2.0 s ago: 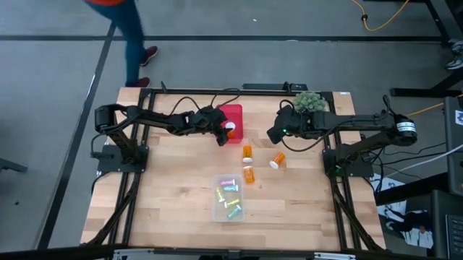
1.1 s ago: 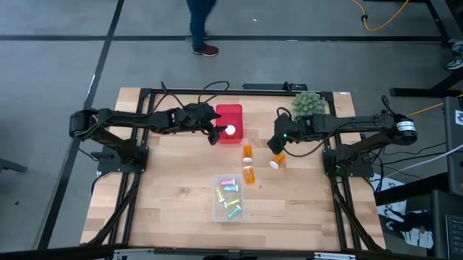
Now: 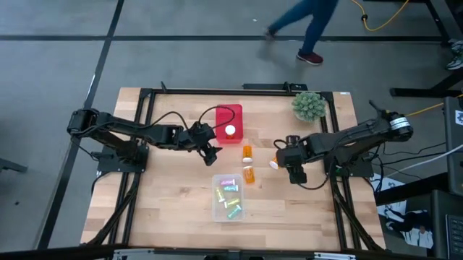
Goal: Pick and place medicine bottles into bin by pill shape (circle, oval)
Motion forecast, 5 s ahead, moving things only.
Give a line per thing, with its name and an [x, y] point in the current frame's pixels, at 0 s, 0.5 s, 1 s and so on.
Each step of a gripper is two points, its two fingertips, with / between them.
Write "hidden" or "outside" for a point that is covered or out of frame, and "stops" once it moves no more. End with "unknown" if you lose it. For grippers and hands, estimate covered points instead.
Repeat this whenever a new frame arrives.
orange pill bottle with white cap: [277, 160] hidden hidden hidden [237, 113] [235, 114] [227, 116] stops
robot's right gripper: [288, 168]/[287, 158] [283, 165]/[280, 156] [277, 167]/[275, 158] [261, 141]/[264, 134] [233, 120]/[237, 113] [231, 121]/[236, 114] [231, 121]/[236, 114] [243, 135]/[247, 127] [246, 152]/[253, 145] [242, 156]/[250, 150] [251, 155]/[258, 149]

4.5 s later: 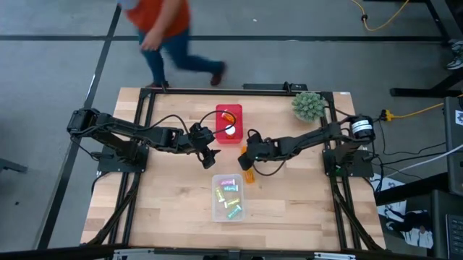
orange pill bottle with white cap: [246, 154] hidden hidden hidden [234, 120] [234, 126] stops
robot's right gripper: [242, 156]/[250, 150] [251, 155]/[258, 149] [254, 144]/[260, 139] [233, 120]/[238, 114] [231, 121]/[236, 114] [231, 120]/[237, 114] [248, 141]/[254, 133] [253, 168]/[260, 161] [253, 177]/[260, 171] [249, 176]/[256, 170] [252, 173]/[259, 167]

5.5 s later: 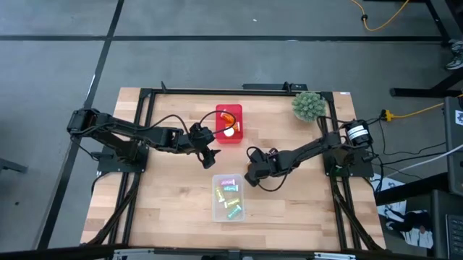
orange pill bottle with white cap: [252, 169] hidden hidden hidden [232, 117] [231, 118] [229, 119] [223, 121] stops
robot's right gripper: [252, 168]/[259, 162] [252, 156]/[258, 150] [241, 132]/[246, 126] [231, 124]/[236, 118] [230, 122]/[235, 116] [229, 122]/[235, 116] [229, 122]/[235, 115] [228, 121]/[234, 113] [234, 122]/[240, 114] [246, 144]/[250, 135] [251, 153]/[253, 143]

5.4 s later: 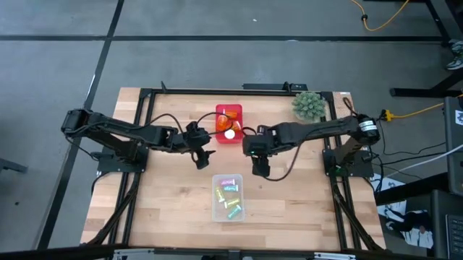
robot's left gripper: [212, 138]/[216, 150] [206, 139]/[209, 152] [202, 135]/[205, 148] [192, 145]/[194, 158] [187, 146]/[187, 159] [180, 145]/[177, 159] [183, 150]/[179, 163] stops
robot's right gripper: [254, 160]/[256, 149] [266, 163]/[269, 153] [273, 165]/[273, 155] [275, 166]/[274, 156] [275, 166]/[274, 156] [273, 159]/[273, 149] [272, 151]/[274, 141] [276, 145]/[278, 136] [282, 145]/[284, 136] [286, 147]/[287, 138] [288, 154]/[288, 143]

